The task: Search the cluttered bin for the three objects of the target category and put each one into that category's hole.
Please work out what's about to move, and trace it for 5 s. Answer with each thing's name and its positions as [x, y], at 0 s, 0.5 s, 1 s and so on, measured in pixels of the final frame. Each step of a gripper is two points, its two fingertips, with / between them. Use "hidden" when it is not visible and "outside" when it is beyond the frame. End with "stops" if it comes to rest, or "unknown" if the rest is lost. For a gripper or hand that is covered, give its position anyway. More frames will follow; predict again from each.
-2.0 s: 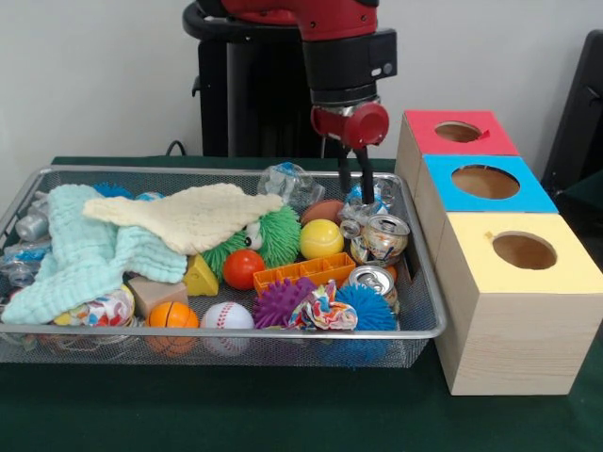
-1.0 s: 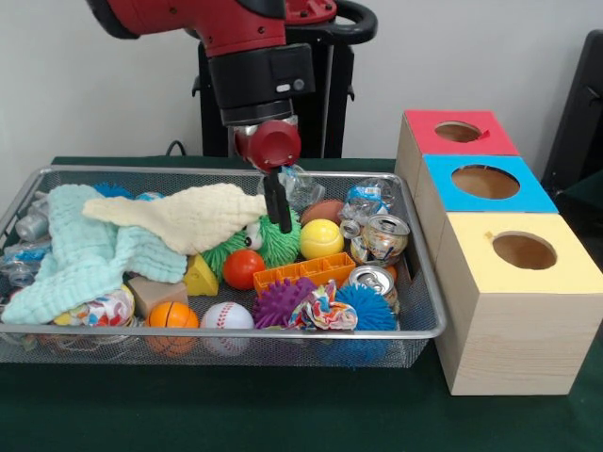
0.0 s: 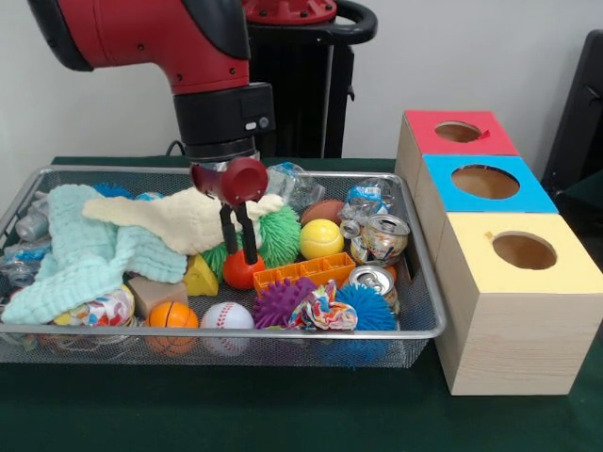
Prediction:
small orange basketball: [171, 329] [171, 329] [171, 329] [171, 329] [171, 329] [171, 329] [171, 329] [171, 329] [165, 333] [161, 336] [158, 337]
cream cloth: [187, 216] [178, 214] [167, 210] [156, 204] stops
gripper: [246, 259]/[230, 251] [201, 257]/[188, 250] [154, 236]/[141, 230] [145, 219]/[129, 214] [162, 219]/[145, 215] [160, 219]/[143, 215] [154, 217]/[135, 212] [163, 263]/[134, 259] [186, 327]/[153, 320] [170, 338]/[138, 329] [168, 343]/[136, 332]

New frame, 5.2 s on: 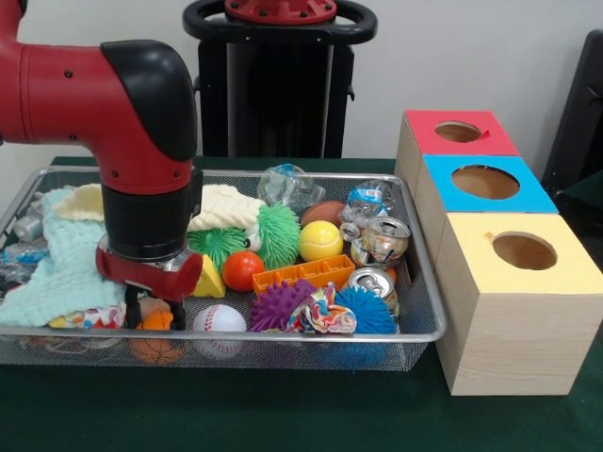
small orange basketball: [157, 338] [156, 338] [155, 337] [157, 324] [142, 281] [109, 225] [111, 198] [174, 195] [184, 189] [155, 183] [149, 182]
mint green cloth: [89, 260] [89, 260] [89, 260] [90, 260] [88, 255] [80, 244] [76, 239] [87, 244] stops
gripper: [167, 344]/[135, 334] [166, 347]/[133, 336] [164, 347]/[133, 335] [168, 335]/[136, 326] [161, 283]/[128, 277] [121, 218]/[92, 212] [109, 189]/[80, 182] [188, 186]/[154, 180] [205, 178]/[170, 173] [164, 171]/[138, 166] [157, 170]/[131, 165]

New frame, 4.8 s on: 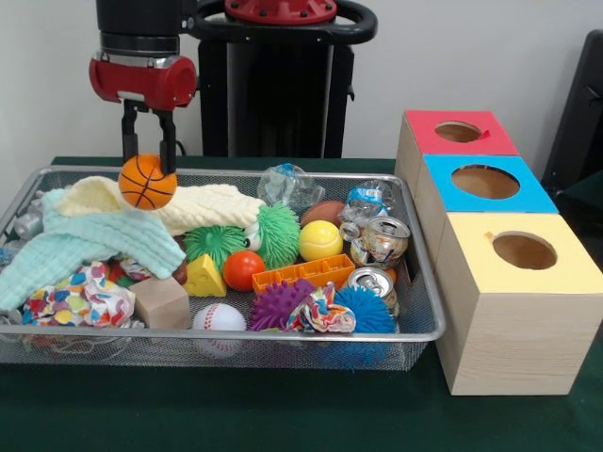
small orange basketball: [147, 182] [154, 183] [181, 186] [192, 187] [193, 188] [196, 188] [176, 178] [167, 166] [172, 161] [178, 161] [186, 162]
gripper: [156, 170]/[131, 165] [159, 170]/[134, 166] [187, 174]/[161, 169] [205, 175]/[178, 171] [205, 175]/[174, 171] [207, 176]/[173, 171] [199, 171]/[166, 166] [172, 153]/[148, 148] [175, 148]/[158, 145] [182, 147]/[164, 144] [197, 149]/[163, 143]

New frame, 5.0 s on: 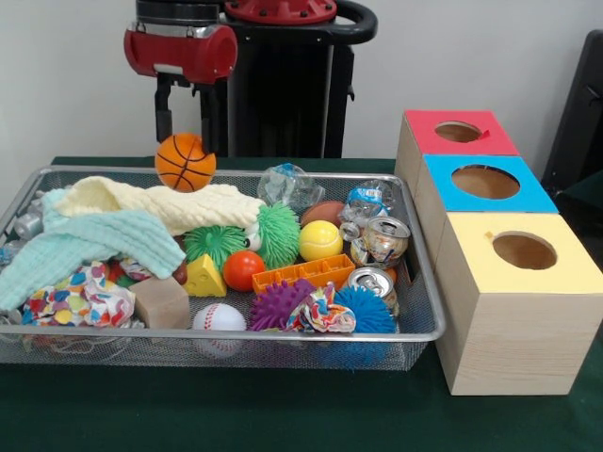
small orange basketball: [185, 162] [194, 163] [217, 165] [241, 167] [265, 169] [255, 173] [259, 188] [268, 197] [253, 182] [224, 155] [234, 157]
gripper: [197, 149]/[163, 143] [207, 149]/[173, 144] [216, 150]/[181, 144] [255, 154]/[219, 149] [280, 155]/[243, 150] [270, 160]/[234, 154] [266, 172]/[232, 165] [283, 186]/[249, 180] [272, 176]/[239, 170] [230, 139]/[199, 131] [251, 146]/[220, 139]

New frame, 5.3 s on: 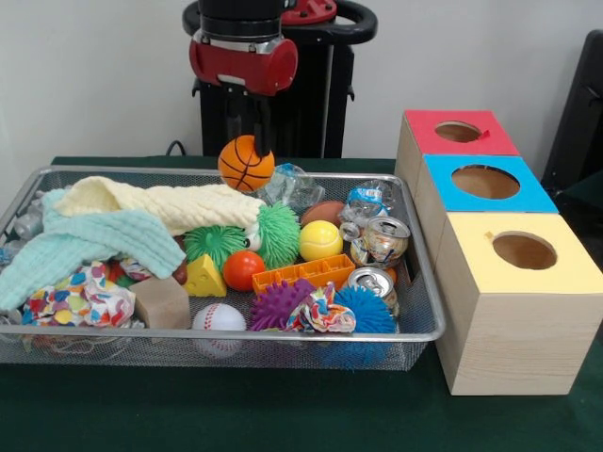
small orange basketball: [246, 163] [237, 165] [220, 167] [203, 170] [214, 171] [254, 172] [288, 128] [274, 89] [293, 177] [315, 238] [307, 257]
yellow tennis ball: [321, 241] [321, 241] [321, 241] [321, 241] [321, 241] [321, 241] [321, 241] [321, 241] [323, 249] [327, 268] [330, 278]
gripper: [249, 151]/[234, 147] [244, 151]/[229, 147] [227, 156]/[198, 148] [212, 158]/[184, 149] [212, 159]/[199, 155] [258, 161]/[243, 158] [295, 107]/[279, 104] [274, 84]/[260, 81] [304, 177]/[291, 178] [308, 249]/[294, 250] [310, 255]/[296, 257]

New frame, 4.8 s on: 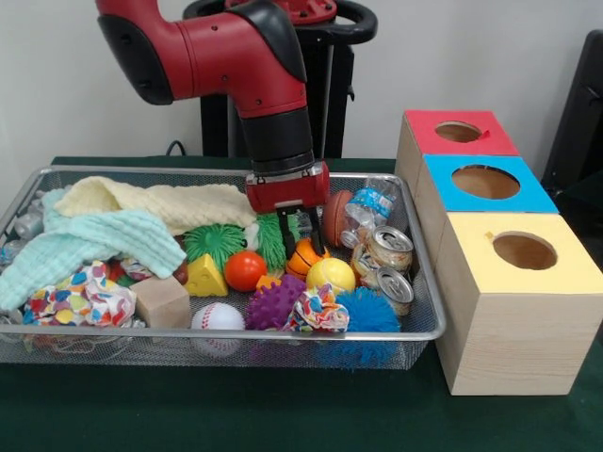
small orange basketball: [307, 260] [307, 253] [313, 231] [324, 209] [335, 213] [337, 224] [346, 230] [351, 227] [333, 227] [320, 224] [324, 229]
yellow tennis ball: [331, 281] [329, 273] [326, 266] [314, 259] [307, 259] stops
gripper: [310, 256]/[296, 258] [308, 250]/[295, 252] [314, 217]/[300, 217] [325, 195]/[312, 195] [340, 202]/[326, 201] [348, 214]/[315, 213] [362, 219]/[327, 218] [361, 215]/[332, 213] [339, 214]/[319, 213] [330, 210]/[293, 209] [337, 216]/[301, 217]

